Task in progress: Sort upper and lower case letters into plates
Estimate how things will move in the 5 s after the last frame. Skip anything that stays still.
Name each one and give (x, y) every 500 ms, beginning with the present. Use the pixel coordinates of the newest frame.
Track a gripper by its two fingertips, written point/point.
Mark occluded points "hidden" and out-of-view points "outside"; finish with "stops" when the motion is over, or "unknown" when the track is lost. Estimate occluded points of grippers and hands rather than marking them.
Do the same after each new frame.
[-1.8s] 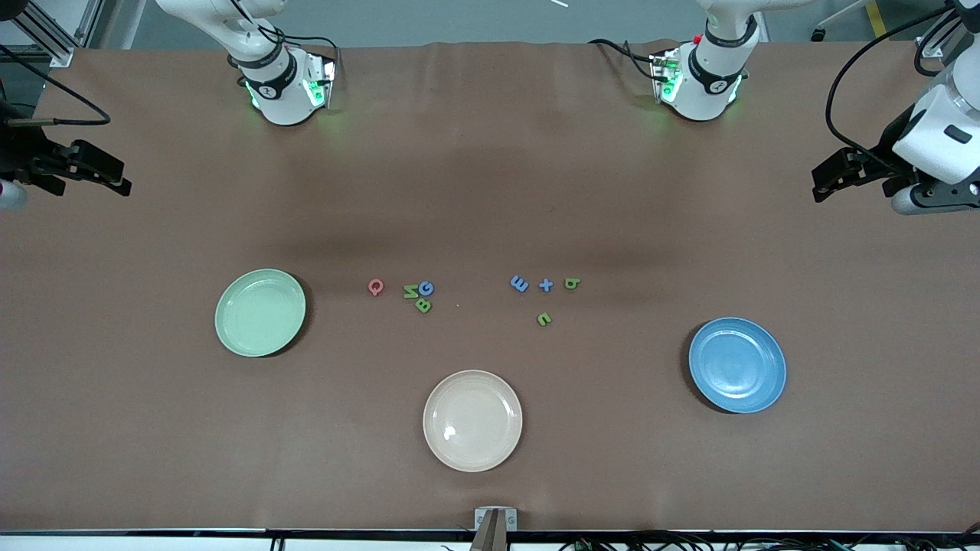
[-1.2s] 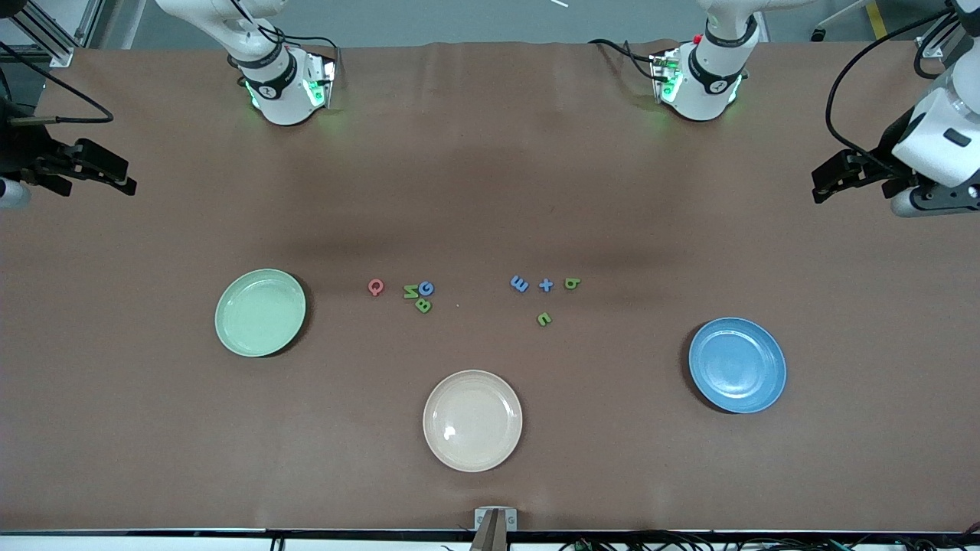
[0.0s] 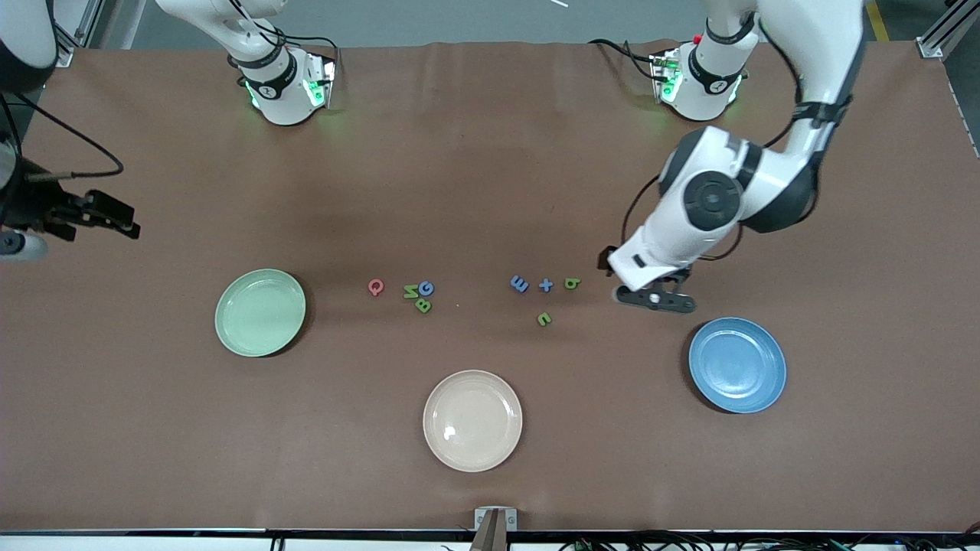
green letter p: (571, 283) (571, 283) hidden hidden hidden hidden hidden hidden hidden hidden (746, 341)
robot's left gripper: (608, 273)/(653, 280) (568, 275)/(602, 279) (566, 278)/(593, 279) (558, 279)/(582, 279) (560, 281)/(583, 281) (567, 285)/(582, 285) (623, 315)/(640, 312) (710, 340)/(727, 336) (740, 347)/(760, 343) (717, 350)/(761, 346) (627, 324)/(670, 324)
robot's right gripper: (78, 237)/(137, 234) (111, 275)/(164, 271) (196, 285)/(238, 292) (288, 279)/(326, 290) (331, 278)/(366, 289) (345, 284)/(376, 294) (360, 282)/(387, 292) (369, 285)/(382, 290) (349, 295)/(363, 299) (262, 305)/(277, 307) (263, 299)/(277, 301)

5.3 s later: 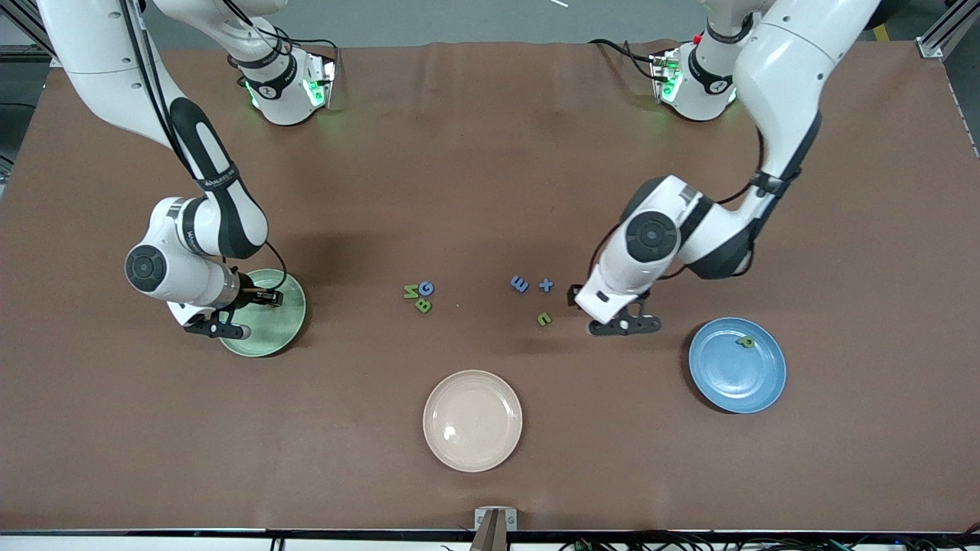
blue letter x: (545, 285) hidden hidden hidden hidden hidden hidden hidden (720, 361) hidden (720, 361)
robot's left gripper: (579, 305)/(618, 303) (537, 286)/(569, 282) (535, 284)/(564, 280) (533, 285)/(560, 282) (537, 285)/(556, 283) (541, 292)/(555, 290) (610, 334)/(625, 331) (709, 353)/(724, 351) (717, 357)/(747, 352) (647, 345)/(688, 337) (555, 316)/(594, 304)
robot's right gripper: (263, 299)/(280, 301) (250, 299)/(287, 306) (340, 285)/(376, 300) (388, 284)/(419, 304) (405, 294)/(430, 312) (413, 307)/(429, 318) (416, 305)/(433, 316) (420, 299)/(436, 310) (413, 301)/(425, 309) (338, 307)/(352, 313) (269, 308)/(283, 312)

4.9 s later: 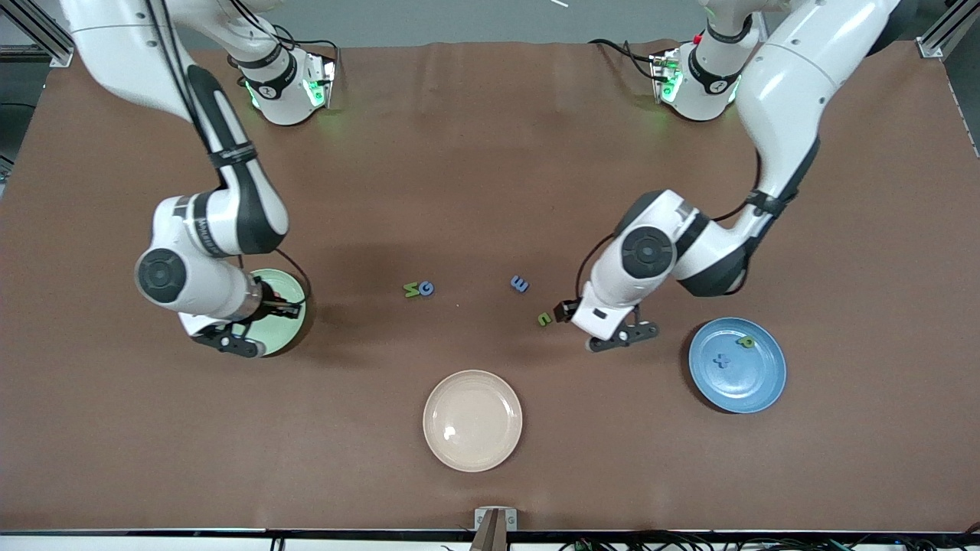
robot's left gripper: (566, 318)/(606, 307) (544, 319)/(573, 304) (535, 327)/(560, 312) (535, 326)/(556, 314) (540, 324)/(549, 319) (608, 357)/(619, 352) (699, 365)/(711, 362) (737, 361)/(748, 358) (725, 361)/(736, 359) (718, 362)/(734, 359) (698, 361)/(739, 356)
robot's right gripper: (281, 307)/(296, 311) (256, 305)/(270, 308) (231, 307)/(245, 308) (239, 305)/(252, 306) (235, 301)/(268, 305) (313, 292)/(350, 306) (359, 292)/(390, 313) (386, 285)/(408, 311) (399, 281)/(416, 304) (407, 286)/(415, 297) (393, 294)/(401, 304)

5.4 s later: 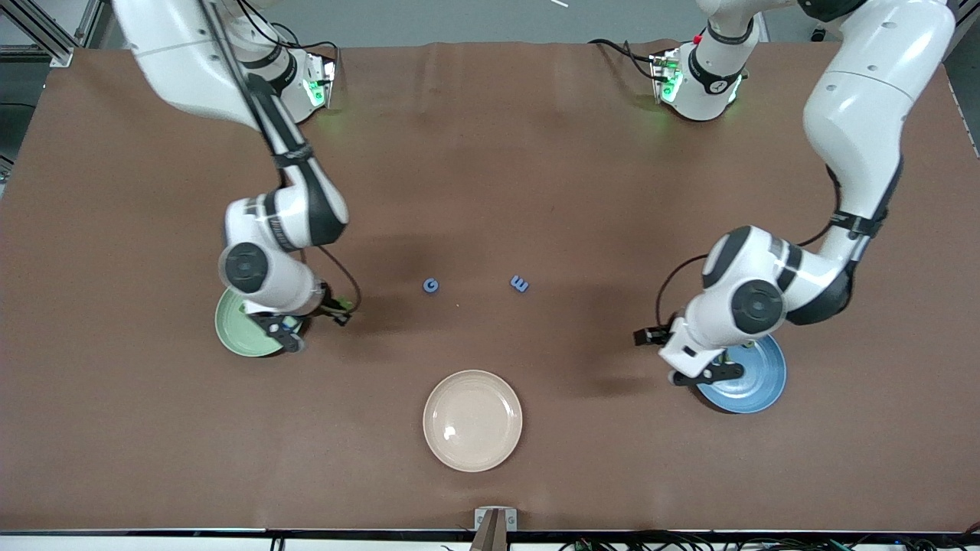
green letter N: (346, 305) (321, 301) (295, 298) (286, 299) (288, 302) hidden (288, 302) (288, 302) (288, 302) (288, 302) hidden
blue letter G: (430, 285) (430, 285) (430, 285) (430, 285) (430, 285) (430, 285) (430, 285) hidden hidden hidden (407, 292)
robot's left gripper: (641, 340)/(683, 334) (564, 315)/(601, 298) (517, 295)/(547, 273) (509, 289)/(531, 270) (517, 290)/(525, 283) (571, 330)/(580, 324) (644, 349)/(656, 346) (718, 353)/(730, 351) (735, 352)/(748, 351) (719, 356)/(731, 355) (719, 356)/(731, 355)
robot's right gripper: (330, 304)/(341, 313) (268, 307)/(280, 313) (275, 303)/(287, 309) (280, 303)/(292, 309) (274, 301)/(297, 312) (294, 292)/(329, 311) (376, 281)/(407, 304) (412, 280)/(440, 301) (427, 280)/(444, 294) (432, 281)/(444, 291) (377, 291)/(387, 298)

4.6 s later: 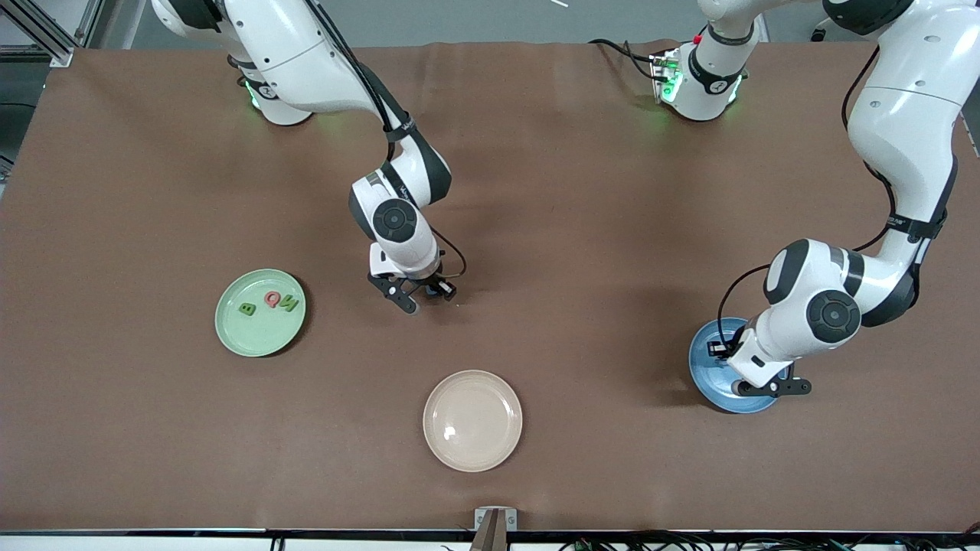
blue letter G: hidden (407, 292) (407, 292) (407, 292) (407, 292) (407, 292) (406, 293) (397, 295) hidden hidden (260, 329)
robot's left gripper: (718, 356)/(730, 355) (718, 357)/(730, 356) (721, 358)/(733, 358) (721, 359)/(733, 359) (720, 359)/(732, 359) (715, 360)/(738, 359) (715, 364)/(758, 363) (727, 350)/(777, 350) (766, 309)/(826, 303) (815, 273)/(882, 260) (816, 246)/(884, 233)
robot's right gripper: (430, 281)/(442, 291) (358, 294)/(364, 298) (324, 300)/(325, 301) (380, 279)/(398, 290) (394, 274)/(425, 293) (399, 277)/(421, 291) (398, 279)/(419, 292) (401, 284)/(412, 291) (332, 296)/(344, 302) (244, 312)/(258, 316) (256, 323)/(269, 326)

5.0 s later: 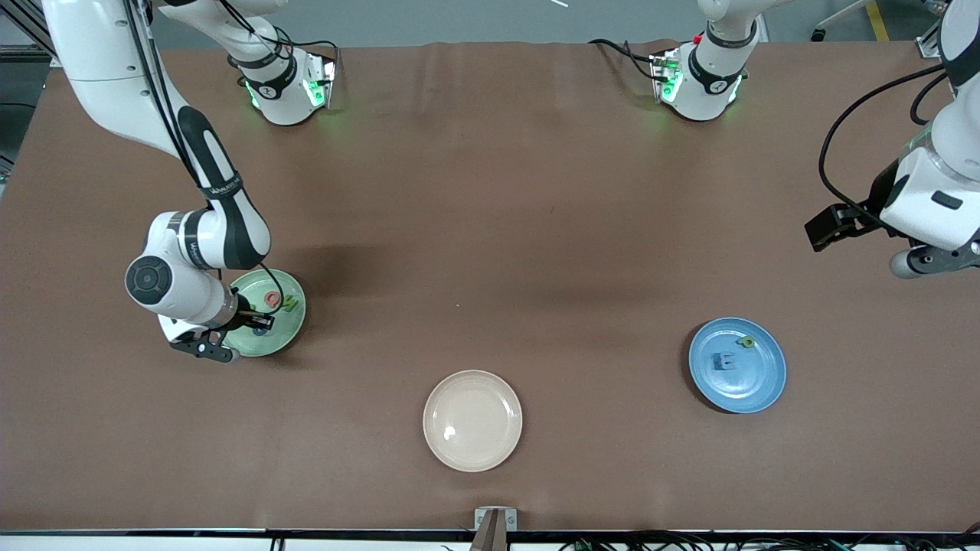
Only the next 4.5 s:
robot's left gripper: (816, 245)/(884, 232) (841, 228)/(910, 215) (838, 207)/(903, 197) (800, 173)/(864, 165) (812, 172)/(875, 166) stops
robot's right gripper: (256, 323)/(269, 326) (247, 325)/(272, 331) (204, 315)/(246, 319) (115, 280)/(166, 284) (94, 288)/(147, 293) (92, 289)/(145, 293) (87, 269)/(140, 273) (81, 238)/(135, 241) (74, 199)/(130, 202) (58, 197)/(117, 200)

